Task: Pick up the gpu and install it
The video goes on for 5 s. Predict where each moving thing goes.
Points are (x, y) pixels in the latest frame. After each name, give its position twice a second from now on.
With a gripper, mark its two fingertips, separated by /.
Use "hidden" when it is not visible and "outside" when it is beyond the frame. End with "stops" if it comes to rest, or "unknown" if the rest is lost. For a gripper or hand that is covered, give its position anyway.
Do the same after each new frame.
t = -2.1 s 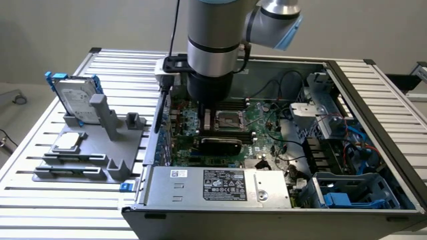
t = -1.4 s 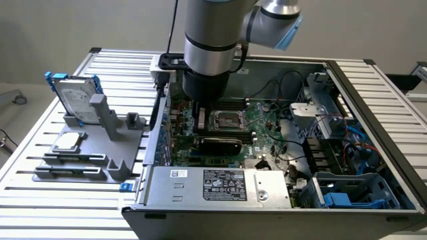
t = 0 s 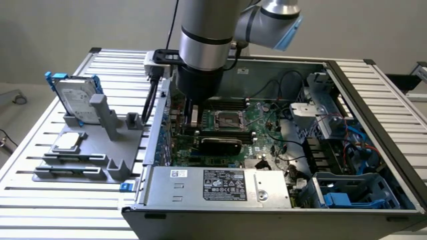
gripper: (189, 133)/(189, 133) (186, 132)/(186, 132) (181, 132)/(181, 132) (178, 131)/(178, 131) (176, 131)/(176, 131) (175, 130)/(175, 130) stops

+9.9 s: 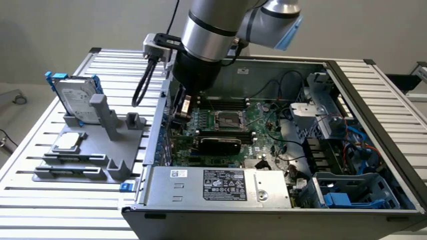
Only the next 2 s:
gripper: (175, 127)/(175, 127) (179, 127)/(179, 127) (182, 127)/(182, 128) (190, 129)/(190, 129) (197, 130)/(197, 130)

